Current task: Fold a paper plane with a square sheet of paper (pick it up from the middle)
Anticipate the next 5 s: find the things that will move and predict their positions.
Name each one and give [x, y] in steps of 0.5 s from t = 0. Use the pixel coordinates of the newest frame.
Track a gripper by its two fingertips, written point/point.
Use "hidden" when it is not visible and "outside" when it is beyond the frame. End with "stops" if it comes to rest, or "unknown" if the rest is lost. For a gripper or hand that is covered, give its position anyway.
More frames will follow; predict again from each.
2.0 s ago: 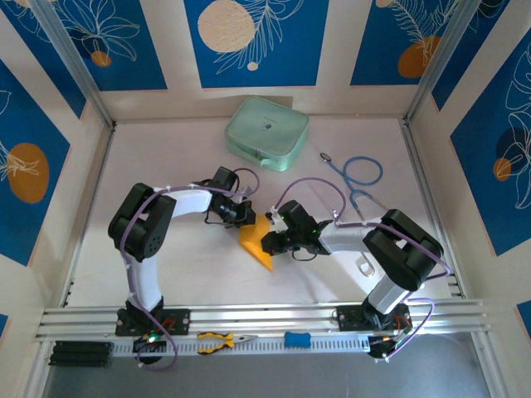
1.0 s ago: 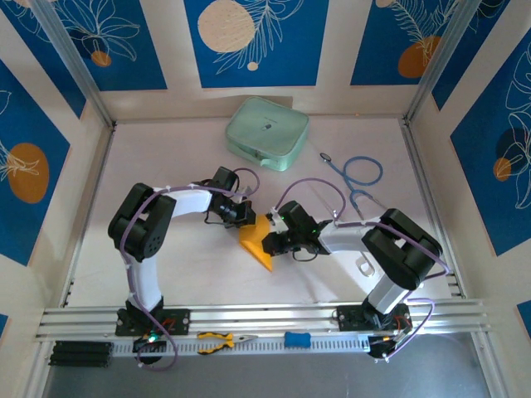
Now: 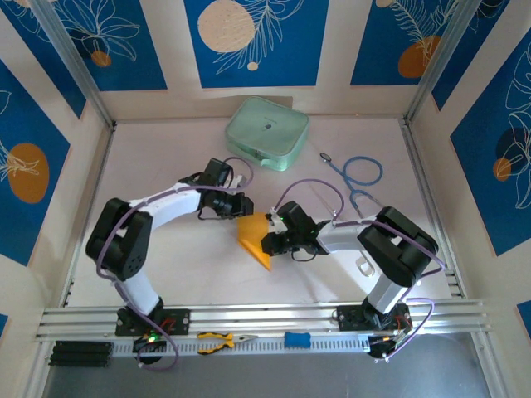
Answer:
robot's left gripper: [249, 215]/[253, 214] [249, 224]/[252, 223] [252, 225]/[253, 225] [252, 225]/[253, 225] [252, 225]/[253, 225] [252, 225]/[253, 225] [252, 225]/[253, 224] [247, 214]/[251, 213] [247, 238]/[248, 238] [253, 241]/[253, 241] [252, 247]/[253, 247]

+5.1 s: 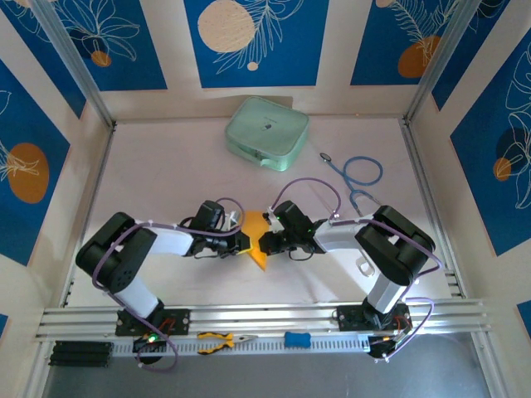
robot's right gripper: [261, 246]/[262, 246] [261, 246]/[262, 246] [261, 246]/[262, 246] [261, 246]/[261, 245] [256, 245]/[264, 244] [253, 250]/[254, 250] [251, 256]/[251, 256] [255, 258]/[255, 258] [250, 260]/[251, 260] [254, 262]/[254, 262] [259, 268]/[259, 268]

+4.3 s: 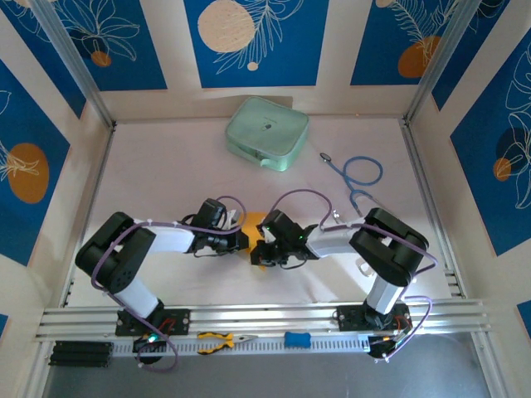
robot's left gripper: [249, 246]/[250, 246] [249, 247]/[249, 246] [249, 247]/[249, 247] [249, 247]/[249, 247] [249, 247]/[249, 247] [248, 247]/[249, 247] [248, 248]/[249, 248] [242, 243]/[242, 243] [229, 238]/[230, 238] [248, 237]/[249, 237] [247, 245]/[248, 245]
robot's right gripper: [253, 261]/[253, 261] [257, 265]/[257, 265] [264, 270]/[264, 270] [255, 258]/[256, 258] [251, 255]/[252, 255] [252, 259]/[253, 259] [252, 260]/[253, 260] [252, 260]/[252, 260] [252, 260]/[252, 260] [255, 261]/[255, 262] [257, 260]/[258, 261]

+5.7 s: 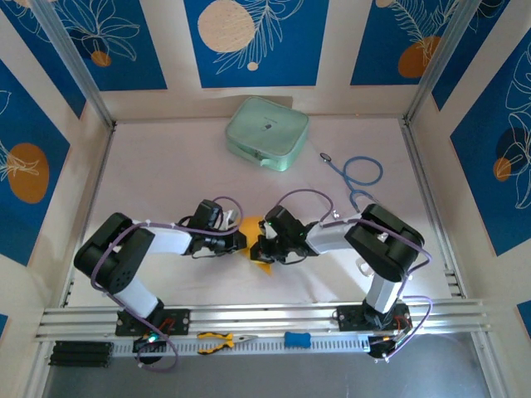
robot's left gripper: [247, 245]/[248, 245] [247, 246]/[248, 245] [247, 245]/[247, 245] [242, 247]/[242, 246] [226, 244]/[237, 238] [219, 249]/[233, 242] [222, 246]/[234, 238] [222, 244]/[234, 235] [230, 240]/[236, 235] [238, 231]/[239, 230] [237, 232]/[238, 232]
robot's right gripper: [251, 258]/[251, 258] [249, 256]/[250, 256] [266, 271]/[267, 271] [277, 270]/[278, 270] [268, 255]/[275, 256] [260, 249]/[268, 250] [258, 244]/[259, 244] [261, 243]/[262, 244] [265, 243]/[265, 243] [268, 241]/[268, 241] [266, 246]/[281, 247]

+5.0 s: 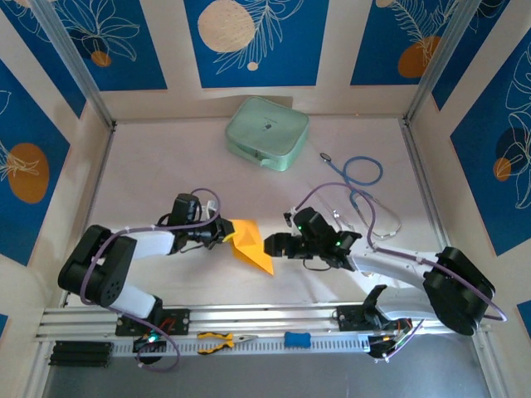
robot's right gripper: [266, 246]/[281, 247] [258, 266]/[269, 256] [258, 268]/[267, 256] [259, 263]/[266, 254] [259, 261]/[264, 255] [259, 261]/[265, 254] stops

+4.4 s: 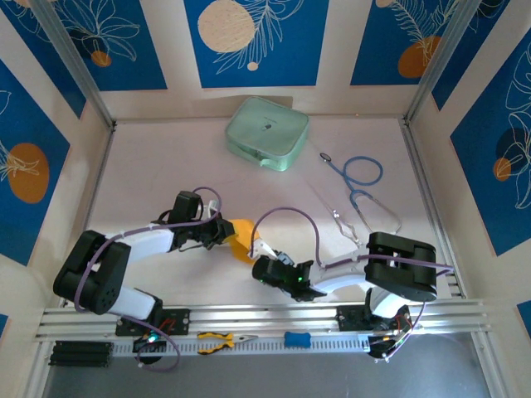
orange folded paper: [246, 243] [245, 243] [244, 244] [242, 244] [240, 245] [238, 245] stops
robot's left gripper: [237, 234]/[238, 234] [237, 234]/[238, 234] [236, 235]/[238, 232] [226, 234]/[235, 226] [226, 235]/[234, 228] [228, 233]/[231, 230] [231, 231]/[232, 230] [233, 231]/[234, 230] [220, 234]/[235, 222] [219, 242]/[234, 230] [219, 237]/[233, 224]
robot's right gripper: [262, 258]/[267, 253] [261, 258]/[266, 253] [262, 256]/[264, 254] [261, 256]/[262, 255] [257, 257]/[259, 256] [254, 257]/[256, 256] [251, 255]/[253, 255] stops

